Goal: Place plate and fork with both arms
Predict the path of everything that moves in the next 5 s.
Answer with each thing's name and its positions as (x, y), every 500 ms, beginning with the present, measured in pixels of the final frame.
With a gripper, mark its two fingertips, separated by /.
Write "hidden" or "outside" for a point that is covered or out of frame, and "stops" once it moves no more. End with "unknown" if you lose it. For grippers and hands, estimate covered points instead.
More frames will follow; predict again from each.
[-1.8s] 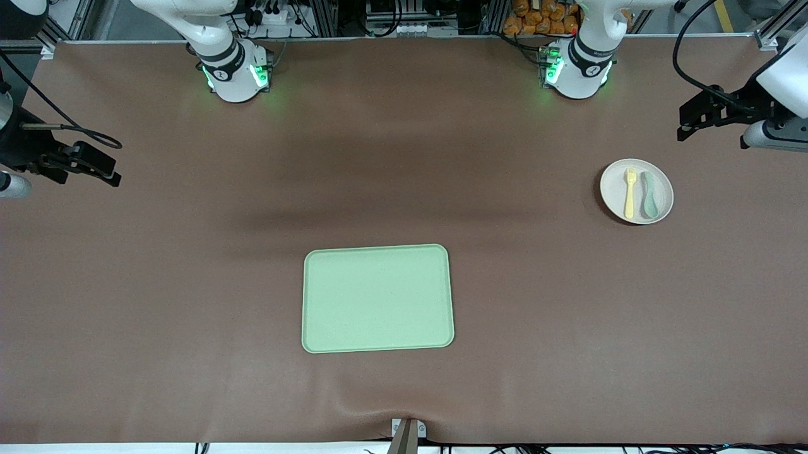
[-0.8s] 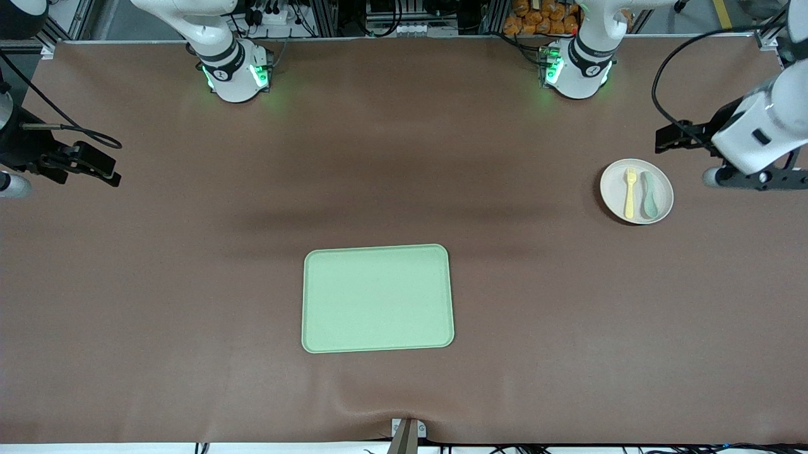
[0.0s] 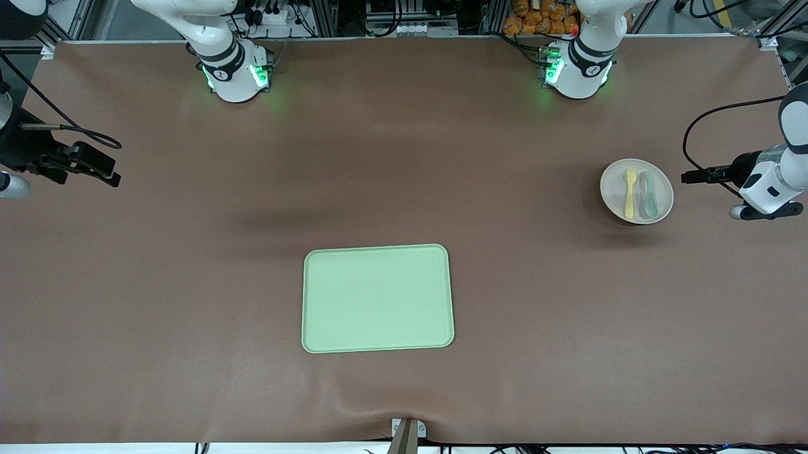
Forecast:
round beige plate: (636, 192) (636, 192) (636, 192) (638, 191) (640, 191) (638, 194) (630, 208) (626, 222) (600, 244) (506, 274) (464, 282)
yellow fork: (630, 193) (630, 193) (630, 193) (632, 192) (634, 191) (633, 195) (627, 209) (621, 224) (596, 246) (504, 276) (462, 283)
grey-green spoon: (649, 194) (649, 194) (649, 194) (650, 194) (652, 194) (650, 197) (644, 210) (641, 225) (616, 245) (525, 273) (482, 280)
robot's left gripper: (684, 179)/(720, 175) (678, 190)/(708, 191) (671, 194)/(698, 197) (662, 194)/(689, 197) (658, 194)/(680, 197) (662, 196)/(667, 197) (664, 210)/(666, 210) (666, 222)/(667, 222) (639, 245)/(641, 245) (545, 267)/(546, 267) (467, 280)/(468, 280)

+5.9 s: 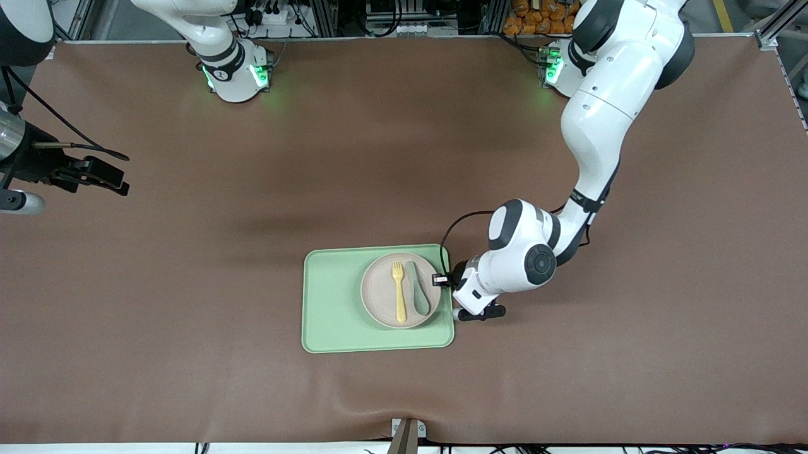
robot's left gripper: (436, 281)/(437, 281) (424, 281)/(434, 281) (426, 299)/(457, 296) (515, 302)/(554, 296) (622, 245)/(668, 234) (690, 164)/(743, 157) (684, 130)/(741, 133) (681, 136)/(739, 140) stops
robot's right gripper: (79, 188)/(125, 191) (85, 190)/(131, 192) (116, 191)/(158, 191) (146, 217)/(187, 214) (223, 269)/(263, 265) (290, 297)/(328, 297) (330, 304)/(362, 305) (351, 296)/(380, 295) (365, 288)/(391, 286) (370, 286)/(395, 283) (375, 285)/(397, 283)

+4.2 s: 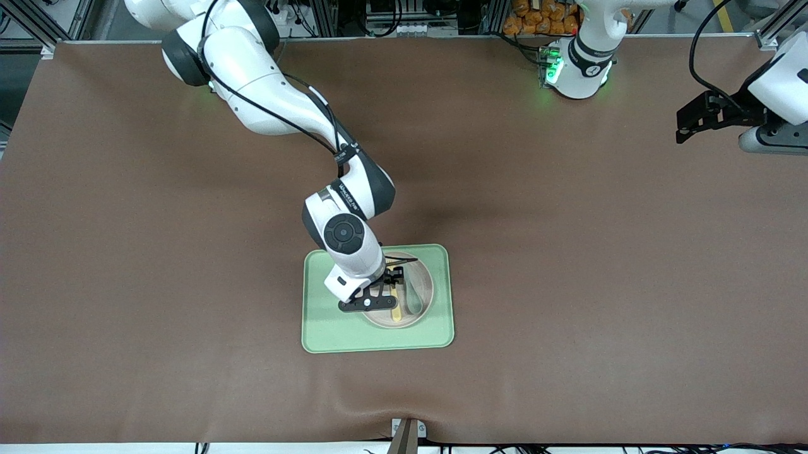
yellow fork: (394, 291) (394, 291) (394, 291) (394, 291) (394, 291) (394, 292) (391, 295) (383, 298) (369, 305) (347, 313) (339, 311)
robot's right gripper: (366, 287)/(392, 285) (372, 286)/(395, 284) (376, 284)/(398, 281) (379, 282)/(398, 279) (381, 279)/(400, 276) (383, 281)/(393, 279) (381, 282)/(391, 281) (373, 284)/(383, 283) (365, 287)/(375, 287) (333, 301)/(344, 301) (332, 295)/(342, 295)

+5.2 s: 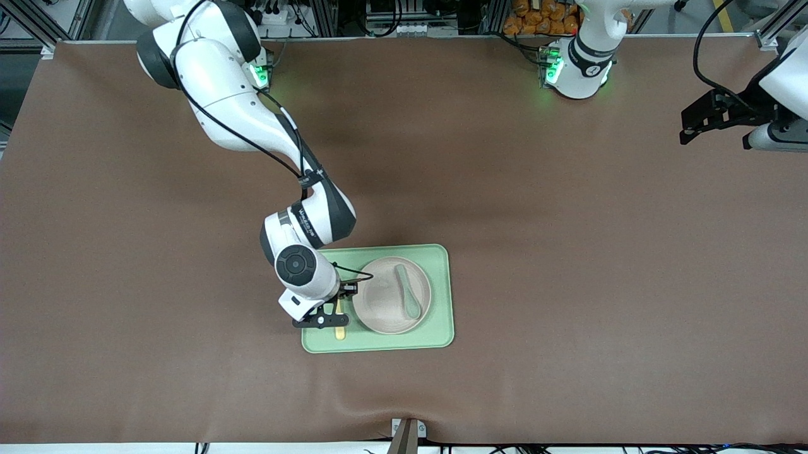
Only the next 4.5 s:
robot's right gripper: (330, 295)/(340, 295) (315, 299)/(340, 298) (271, 298)/(309, 302) (204, 272)/(246, 280) (135, 224)/(179, 232) (90, 178)/(138, 180) (95, 164)/(144, 165) (71, 167)/(125, 167) (60, 167)/(114, 163) (60, 165)/(115, 162)

